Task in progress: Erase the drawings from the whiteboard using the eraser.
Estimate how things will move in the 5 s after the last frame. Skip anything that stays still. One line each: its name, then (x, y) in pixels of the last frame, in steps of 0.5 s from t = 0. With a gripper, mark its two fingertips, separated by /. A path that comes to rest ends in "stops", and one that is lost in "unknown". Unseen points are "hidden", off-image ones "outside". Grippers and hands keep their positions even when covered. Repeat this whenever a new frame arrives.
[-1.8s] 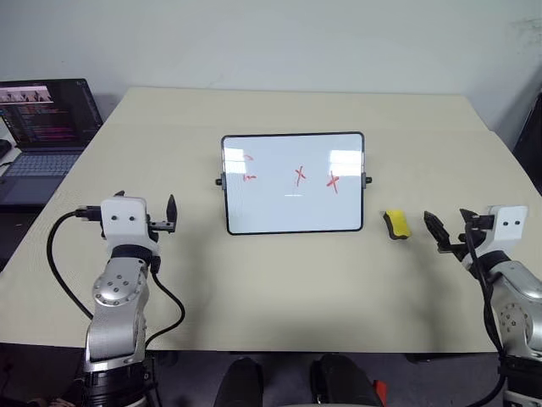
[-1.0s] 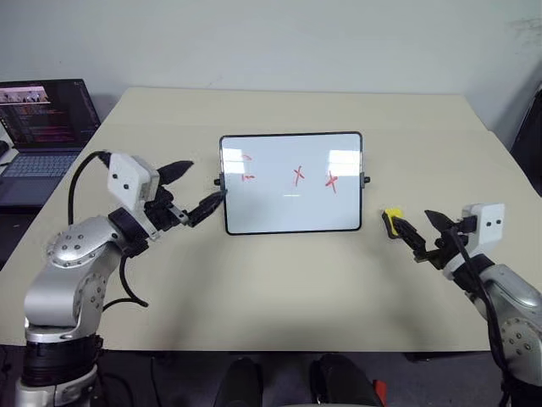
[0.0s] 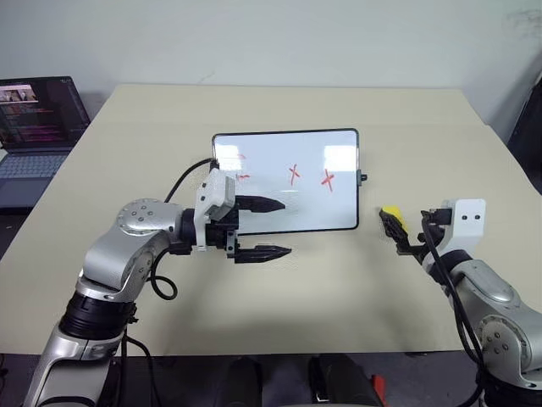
yellow and black eraser: (394, 223) (394, 223) (394, 223) (394, 223) (395, 222) (396, 219) (371, 213) (331, 190) (295, 173) (258, 155) (243, 154)
left gripper: (285, 207)/(291, 250) (283, 213)/(285, 259) (271, 219)/(276, 265) (262, 224)/(269, 270) (260, 225)/(268, 271) (247, 213)/(262, 255) (218, 205)/(240, 243) (195, 200)/(220, 234) (181, 192)/(210, 223) (168, 184)/(199, 213) (165, 181)/(197, 209)
right gripper: (379, 211)/(421, 211) (379, 211)/(421, 213) (374, 211)/(413, 210) (373, 211)/(408, 209) (380, 211)/(406, 208) (381, 211)/(402, 207) (352, 209)/(371, 201) (312, 189)/(329, 178) (279, 173)/(296, 162) (247, 157)/(262, 145) (233, 157)/(247, 144)

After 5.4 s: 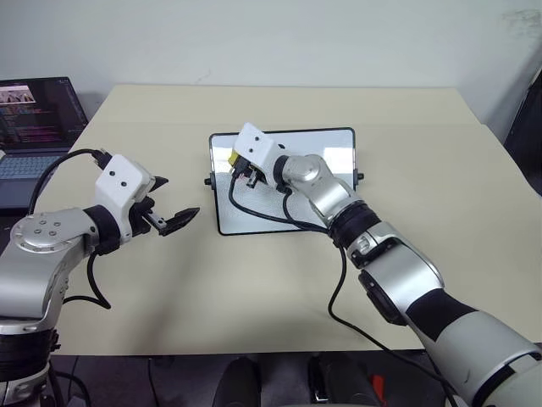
yellow and black eraser: (242, 163) (246, 159) (248, 167) (245, 190) hidden hidden hidden hidden hidden hidden hidden
left gripper: (168, 180)/(200, 209) (171, 180)/(202, 209) (174, 184)/(204, 213) (177, 187)/(206, 216) (178, 190)/(207, 219) (177, 192)/(207, 220) (177, 192)/(207, 220) (174, 191)/(203, 219) (169, 189)/(200, 217) (167, 185)/(197, 214) (173, 180)/(202, 209)
right gripper: (231, 165)/(246, 153) (235, 163)/(249, 150) (237, 171)/(250, 157) (235, 195)/(246, 179) (238, 190)/(249, 174) (243, 175)/(253, 160) (245, 173)/(254, 157) (243, 183)/(251, 167) (232, 175)/(241, 159) (224, 167)/(233, 151) (227, 168)/(238, 153)

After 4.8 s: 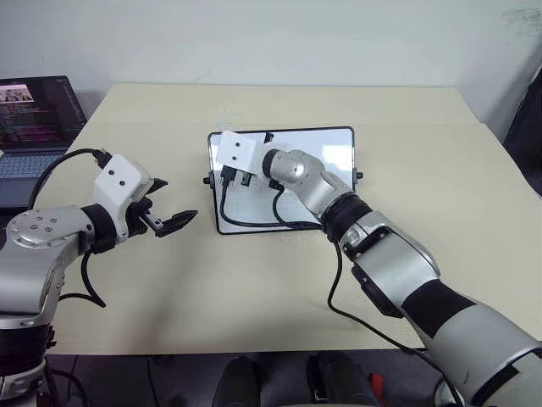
yellow and black eraser: hidden (246, 165) (313, 208) (341, 221) (326, 207) (285, 181) (239, 164) hidden hidden hidden hidden
left gripper: (168, 182)/(197, 211) (180, 176)/(208, 207) (203, 181)/(227, 212) (220, 182)/(242, 214) (211, 181)/(235, 210) (191, 180)/(219, 206) (185, 181)/(213, 209) (189, 181)/(216, 209) (192, 181)/(219, 209) (194, 182)/(219, 211) (198, 179)/(223, 209)
right gripper: (223, 168)/(232, 152) (235, 169)/(247, 154) (299, 209)/(314, 196) (325, 222)/(341, 209) (310, 209)/(326, 195) (271, 184)/(286, 169) (228, 168)/(240, 153) (224, 168)/(236, 153) (222, 162)/(233, 147) (221, 164)/(232, 148) (228, 165)/(239, 149)

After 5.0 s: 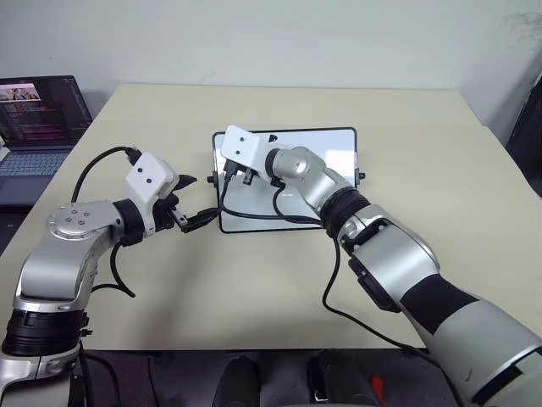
yellow and black eraser: hidden (273, 163) (291, 173) (307, 183) (301, 187) (297, 186) (295, 172) (296, 175) (303, 184) (295, 179) (299, 173)
left gripper: (196, 179)/(222, 209) (218, 179)/(240, 209) (229, 182)/(249, 212) (231, 187)/(250, 217) (232, 191)/(251, 222) (233, 195)/(251, 226) (232, 196)/(250, 227) stops
right gripper: (226, 165)/(237, 149) (252, 166)/(266, 151) (276, 175)/(291, 160) (292, 186)/(307, 170) (290, 190)/(304, 175) (286, 190)/(300, 175) (284, 176)/(298, 162) (285, 179)/(299, 165) (292, 188)/(307, 174) (284, 184)/(299, 169) (288, 176)/(302, 162)

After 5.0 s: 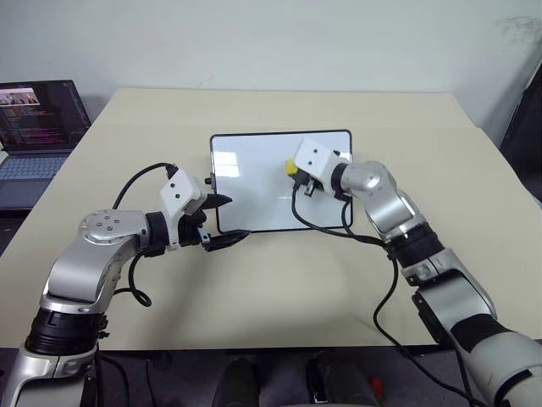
yellow and black eraser: (300, 172) (335, 198) (353, 226) (343, 206) (333, 192) (334, 178) (336, 173) (337, 183) (331, 188) (325, 186) (331, 166)
left gripper: (232, 200)/(251, 231) (242, 194)/(259, 228) (255, 186)/(272, 221) (254, 191)/(270, 226) (251, 197)/(268, 231) (247, 196)/(265, 230) (245, 197)/(262, 231) stops
right gripper: (288, 176)/(302, 161) (318, 199)/(335, 186) (335, 226)/(353, 214) (327, 207)/(344, 194) (319, 195)/(335, 181) (322, 180)/(337, 167) (325, 175)/(340, 162) (326, 187)/(341, 173) (319, 192)/(335, 178) (313, 189)/(329, 175) (319, 169)/(335, 155)

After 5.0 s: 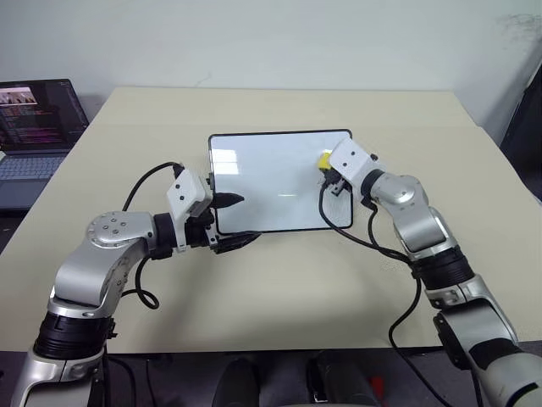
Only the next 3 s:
yellow and black eraser: (331, 166) (333, 187) (336, 182) (352, 191) (388, 217) (395, 223) (403, 229)
left gripper: (244, 198)/(261, 233) (246, 200)/(263, 234) (248, 200)/(265, 235) (256, 199)/(271, 236) (270, 200)/(283, 240) (282, 205)/(291, 247) (293, 210)/(299, 254)
right gripper: (319, 169)/(335, 155) (322, 190)/(337, 176) (324, 185)/(339, 171) (339, 192)/(357, 180) (372, 212)/(394, 204) (377, 210)/(406, 206) (383, 209)/(418, 209)

